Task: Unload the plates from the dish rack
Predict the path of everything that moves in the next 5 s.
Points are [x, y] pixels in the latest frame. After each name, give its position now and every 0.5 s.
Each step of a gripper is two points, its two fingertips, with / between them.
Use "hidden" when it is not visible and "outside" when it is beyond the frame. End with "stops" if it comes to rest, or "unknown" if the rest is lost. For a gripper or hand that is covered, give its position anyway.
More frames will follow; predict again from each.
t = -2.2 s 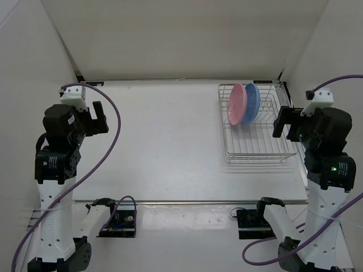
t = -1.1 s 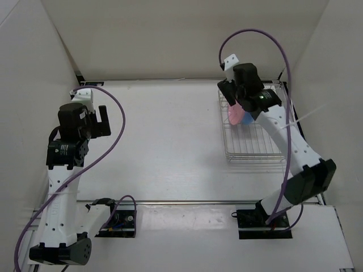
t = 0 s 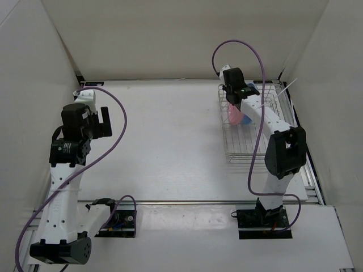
pink plate: [237, 104] [237, 105] [237, 101] [239, 90] [223, 99] [200, 126] [197, 129] [191, 127] [164, 127] [132, 124] [127, 113]
robot's left gripper: [84, 126]/[107, 124] [85, 127]/[107, 126] [86, 128]/[109, 127] [90, 125]/[111, 125] [125, 116]/[141, 120] [166, 115]/[175, 124] [176, 118]/[180, 123] [176, 118]/[176, 118] [138, 122]/[139, 122] [116, 128]/[116, 128] [114, 118]/[115, 117]
robot's right gripper: [243, 96]/[248, 92] [245, 92]/[245, 91] [248, 86]/[248, 86] [254, 74]/[254, 74] [233, 78]/[233, 78] [209, 107]/[209, 107] [207, 106]/[207, 106] [204, 110]/[209, 103] [231, 94]/[252, 86] [245, 93]/[267, 87] [244, 96]/[266, 89]

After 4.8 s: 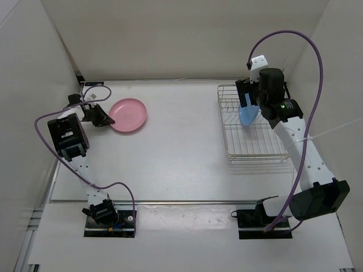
blue plate: [249, 105] [249, 105] [249, 105] [249, 105] [249, 105] [249, 105] [254, 87] [229, 91] [209, 118] [207, 118] [206, 118]
robot's left gripper: [114, 122]/[115, 122] [114, 117]/[115, 117] [110, 119]/[118, 109] [106, 126]/[120, 121] [91, 126]/[109, 124] [86, 128]/[105, 126] [87, 130]/[106, 128] [119, 103]/[134, 105] [171, 98]/[182, 106] [183, 100]/[193, 107] [184, 99]/[190, 103]
robot's right gripper: [244, 95]/[267, 88] [243, 97]/[265, 90] [243, 98]/[265, 90] [249, 99]/[264, 90] [256, 94]/[262, 91] [260, 92]/[260, 92] [266, 72]/[266, 72] [254, 67]/[254, 67] [227, 101]/[227, 101] stops

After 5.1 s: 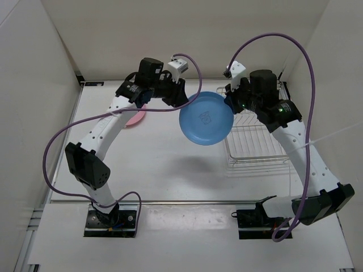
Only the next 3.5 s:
blue plate: [206, 118] [205, 121] [162, 92] [128, 99] [126, 102] [126, 105] [127, 108] [127, 109]
robot's left gripper: [185, 100]/[189, 103] [186, 109]/[186, 109] [138, 91]/[138, 91] [108, 106]/[108, 106] [108, 109]/[108, 109] [110, 111]/[110, 111] [110, 113]/[111, 112] [102, 115]/[115, 106]
robot's right gripper: [225, 100]/[225, 100] [222, 103]/[227, 100] [231, 99]/[252, 90] [233, 99]/[254, 91] [233, 100]/[254, 91] [232, 100]/[254, 91] [232, 100]/[254, 91] [235, 101]/[257, 92]

